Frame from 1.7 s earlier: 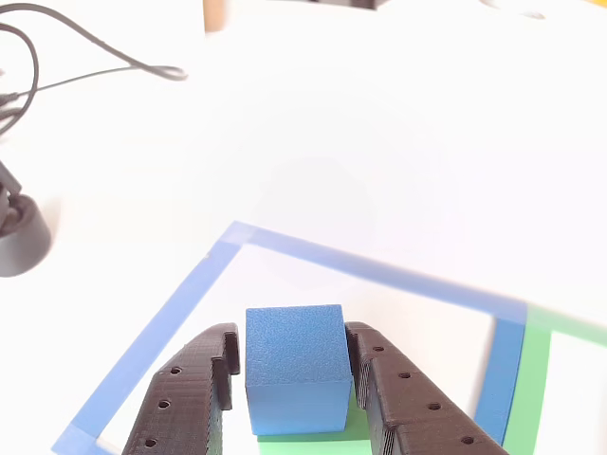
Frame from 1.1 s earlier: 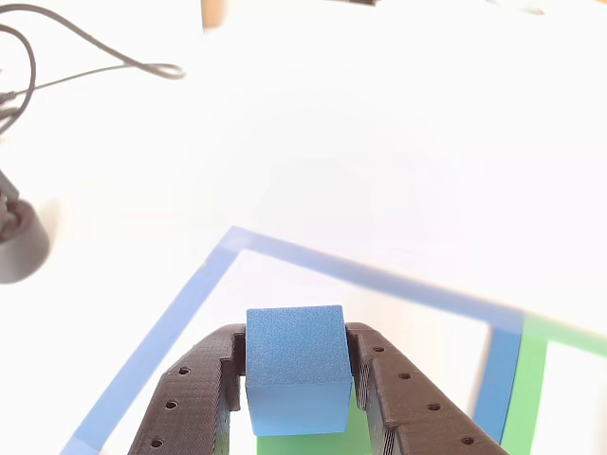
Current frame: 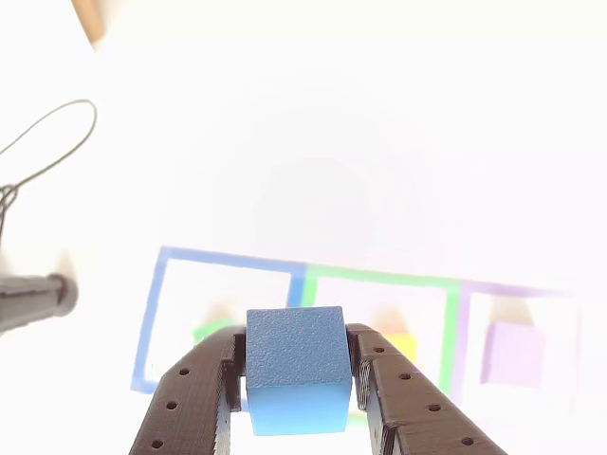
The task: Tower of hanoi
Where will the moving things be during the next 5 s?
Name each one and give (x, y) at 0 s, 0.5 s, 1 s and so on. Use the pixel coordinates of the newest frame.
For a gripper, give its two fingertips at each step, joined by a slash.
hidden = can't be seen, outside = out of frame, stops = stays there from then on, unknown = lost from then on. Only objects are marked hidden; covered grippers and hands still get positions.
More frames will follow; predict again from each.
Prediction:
blue cube: (298, 371) (298, 370) (298, 370) (298, 370) (298, 370) (298, 370) (288, 370) (272, 371) (284, 406) (370, 342) (508, 241)
green cube: (219, 346) (128, 376) (37, 405) hidden hidden hidden hidden hidden hidden hidden (158, 224)
black robot gripper: (239, 327)/(351, 326) (239, 327)/(351, 326) (239, 326)/(351, 325) (239, 326)/(351, 325) (239, 326)/(351, 325) (239, 327)/(351, 325) (222, 327)/(350, 325) (193, 326)/(349, 325) (122, 333)/(349, 325) (197, 330)/(349, 326) (295, 330)/(349, 326)

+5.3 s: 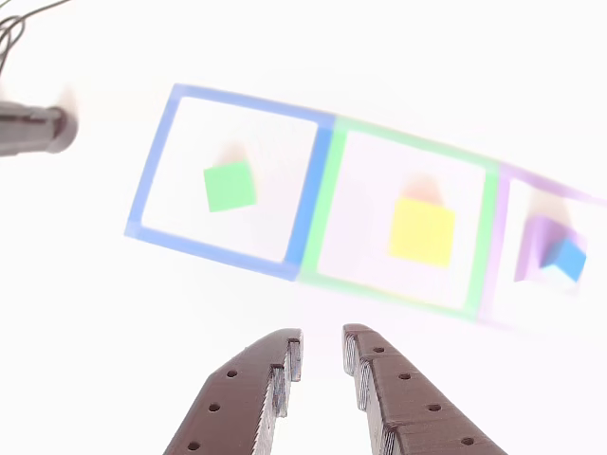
blue cube: (563, 263) (603, 317) hidden hidden hidden hidden hidden hidden hidden hidden hidden
green cube: (230, 188) (203, 245) (219, 311) (217, 350) (203, 372) (208, 372) (240, 362) (257, 359) (270, 356) (275, 360) (275, 360)
black robot gripper: (297, 331)/(349, 326) (88, 340)/(349, 325) (47, 346)/(349, 325) (35, 349)/(349, 325) (35, 349)/(349, 324) (35, 349)/(349, 324) (45, 346)/(349, 324) (96, 337)/(349, 324) (191, 326)/(349, 324) (198, 326)/(354, 325) (198, 326)/(354, 325)

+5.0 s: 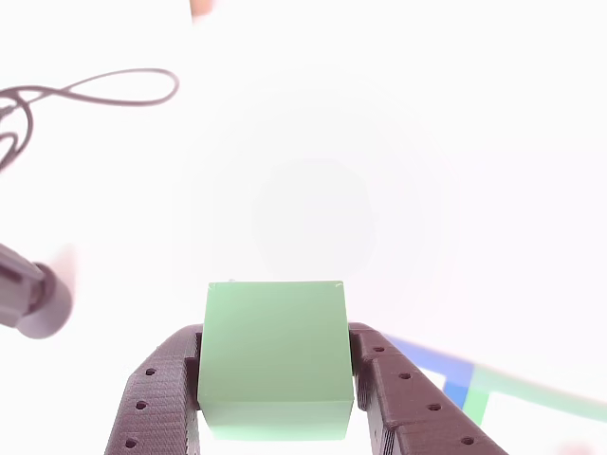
blue cube: hidden hidden (483, 314) (434, 281) (487, 323) (567, 359) (587, 347) (605, 335) (605, 329) (605, 311) (605, 316)
black robot gripper: (198, 326)/(354, 325) (198, 326)/(354, 326) (198, 327)/(354, 326) (198, 326)/(354, 325) (198, 326)/(354, 325) (198, 326)/(354, 325) (198, 326)/(354, 325) (198, 325)/(354, 324) (198, 325)/(354, 324) (198, 325)/(354, 324) (111, 332)/(351, 324)

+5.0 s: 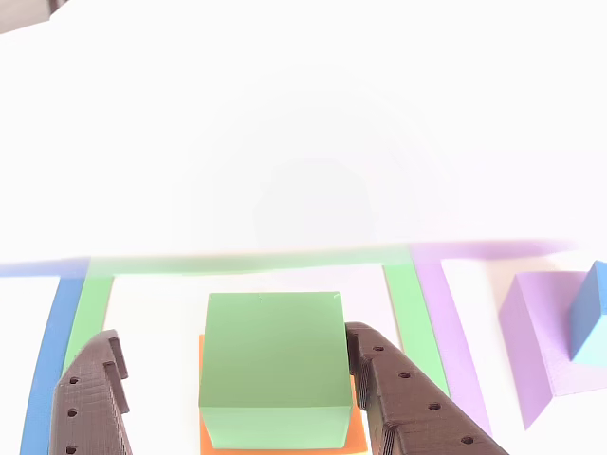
blue cube: (605, 316) (535, 414) (428, 327) (320, 240) (222, 186) (186, 266) (203, 333) (224, 361) (231, 359) (237, 357) (251, 348)
green cube: (275, 371) (261, 453) (202, 385) (142, 314) (80, 279) (22, 376) (0, 438) (0, 453) hidden hidden hidden
black robot gripper: (111, 332)/(351, 324) (93, 337)/(349, 326) (147, 333)/(349, 326) (201, 330)/(349, 326) (214, 328)/(349, 326) (118, 332)/(349, 326) (108, 333)/(349, 325) (109, 333)/(349, 325) (110, 332)/(349, 325) (111, 332)/(349, 325) (175, 327)/(349, 325)

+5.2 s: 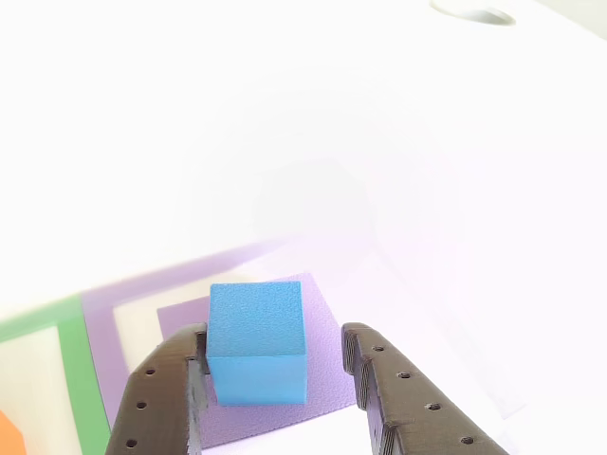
blue cube: (257, 344) (289, 345) (296, 346) stops
green cube: hidden hidden hidden hidden (285, 315) (314, 361) (313, 414) (300, 419) (296, 406) (297, 400) (298, 393)
black robot gripper: (201, 325)/(349, 325) (233, 325)/(350, 325) (240, 326)/(350, 325) stops

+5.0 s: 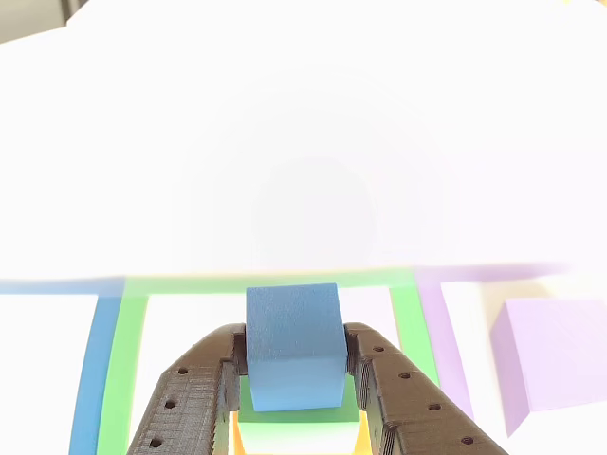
blue cube: (296, 347) (268, 311) (241, 276) (190, 241) (82, 303) hidden hidden hidden hidden hidden hidden
green cube: (298, 393) (271, 344) (245, 295) (197, 249) (96, 310) hidden hidden hidden hidden hidden hidden
black robot gripper: (239, 326)/(350, 325) (256, 327)/(350, 325) (272, 328)/(349, 326) (289, 330)/(349, 326) (126, 336)/(349, 326) (31, 350)/(349, 326) (3, 359)/(349, 325) stops

